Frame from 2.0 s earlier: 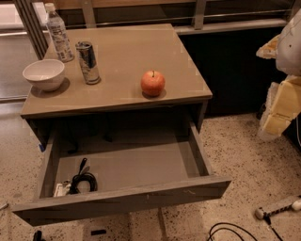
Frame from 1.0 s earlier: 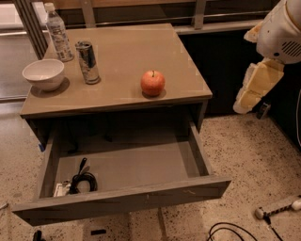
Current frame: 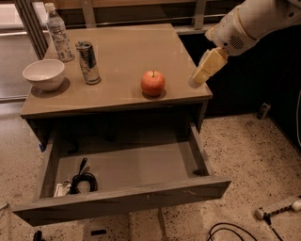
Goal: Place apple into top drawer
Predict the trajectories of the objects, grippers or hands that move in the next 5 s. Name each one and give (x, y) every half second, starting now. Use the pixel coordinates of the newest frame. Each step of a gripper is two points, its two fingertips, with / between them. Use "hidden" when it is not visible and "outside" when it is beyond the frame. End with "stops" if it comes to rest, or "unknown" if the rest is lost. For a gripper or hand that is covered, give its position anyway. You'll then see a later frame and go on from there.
red apple: (153, 83) (153, 83) (153, 83) (153, 83) (153, 83) (153, 83) (153, 82) (154, 83) (154, 84) (155, 95) (155, 106)
robot gripper: (206, 34)/(192, 86) (197, 45)/(184, 93) (181, 52)/(168, 99) (169, 55)/(157, 101) (160, 57)/(149, 103) (156, 61)/(146, 101) (149, 71)/(144, 94) (149, 72)/(145, 94) (150, 72)/(145, 95) (149, 82)/(146, 108) (148, 92)/(147, 121)

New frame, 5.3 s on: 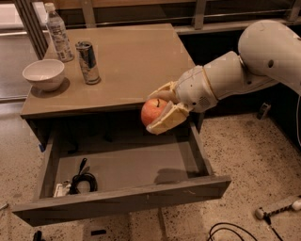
red apple: (156, 113) (156, 132) (155, 146) (156, 154) (157, 154) (150, 152) (146, 152) (143, 152) stops
robot gripper: (147, 98)/(148, 129) (147, 119)/(149, 149) (147, 133)/(149, 162) (147, 142)/(150, 170) (149, 143)/(152, 169) (142, 141)/(145, 166) (138, 141)/(141, 165) (135, 142)/(138, 166) (134, 143)/(137, 166) (134, 142)/(137, 165) (136, 135)/(141, 171)

